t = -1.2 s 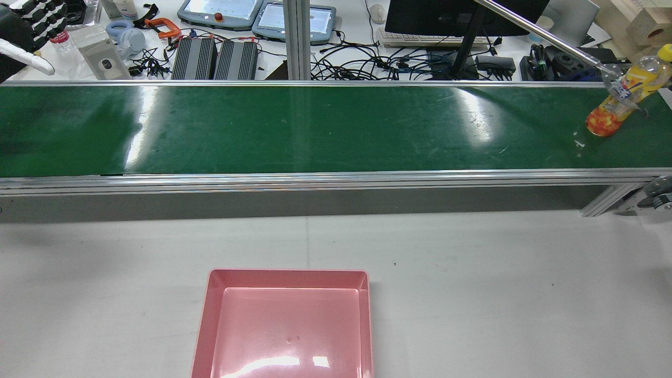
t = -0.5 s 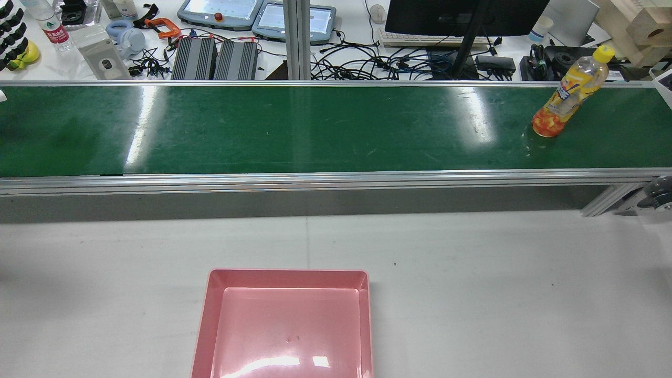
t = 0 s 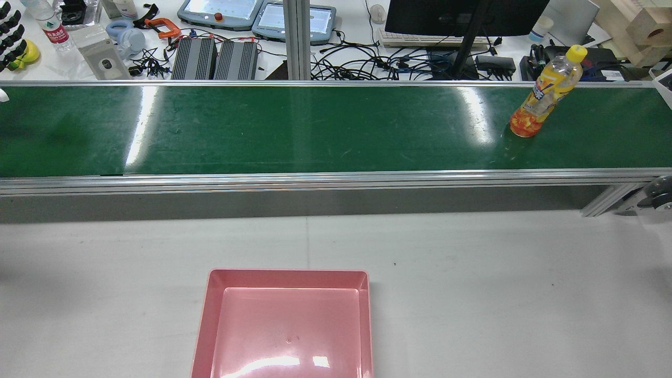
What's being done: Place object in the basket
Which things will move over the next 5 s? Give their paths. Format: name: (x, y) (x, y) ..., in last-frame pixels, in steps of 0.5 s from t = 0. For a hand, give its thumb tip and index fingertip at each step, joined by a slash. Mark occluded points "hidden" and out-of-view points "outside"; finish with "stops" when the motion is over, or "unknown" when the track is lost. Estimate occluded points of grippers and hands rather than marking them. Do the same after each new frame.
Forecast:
yellow-capped iced tea bottle: (547, 93) (508, 93) (475, 92) (441, 92) (412, 91) (380, 91) (347, 91) (319, 91) (299, 90) (269, 90) (230, 90)
five-fingered robot hand: (7, 100)/(25, 44) (12, 97)/(29, 45) (17, 94)/(32, 44) (25, 91)/(35, 39) (26, 90)/(38, 37) (49, 93)/(61, 42) (74, 96)/(87, 49) (94, 97)/(107, 53) (99, 97)/(106, 51) (107, 100)/(112, 53) (119, 102)/(127, 55)

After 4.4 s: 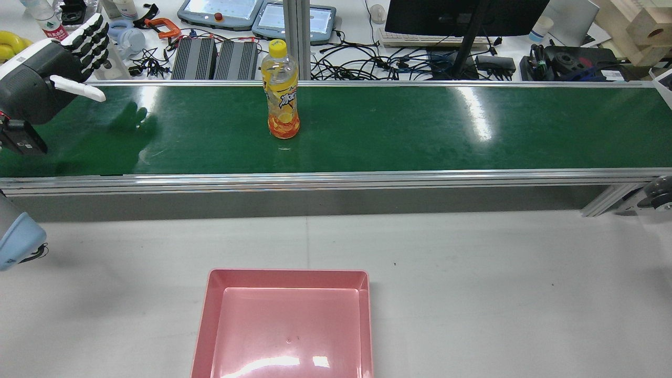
yellow-capped iced tea bottle: (280, 90) (241, 90) (202, 90) (165, 91) (132, 93) (111, 91) (118, 93) (154, 138) (211, 220) (245, 271) (260, 294)
five-fingered robot hand: (103, 99)/(107, 53) (116, 101)/(122, 54) (128, 104)/(138, 56) (134, 103)/(146, 60) (127, 92)/(140, 70) (122, 82)/(136, 73) (127, 82)/(144, 74) (165, 134)/(182, 124) (227, 230)/(244, 216) (259, 290)/(281, 263) (266, 319)/(299, 270)

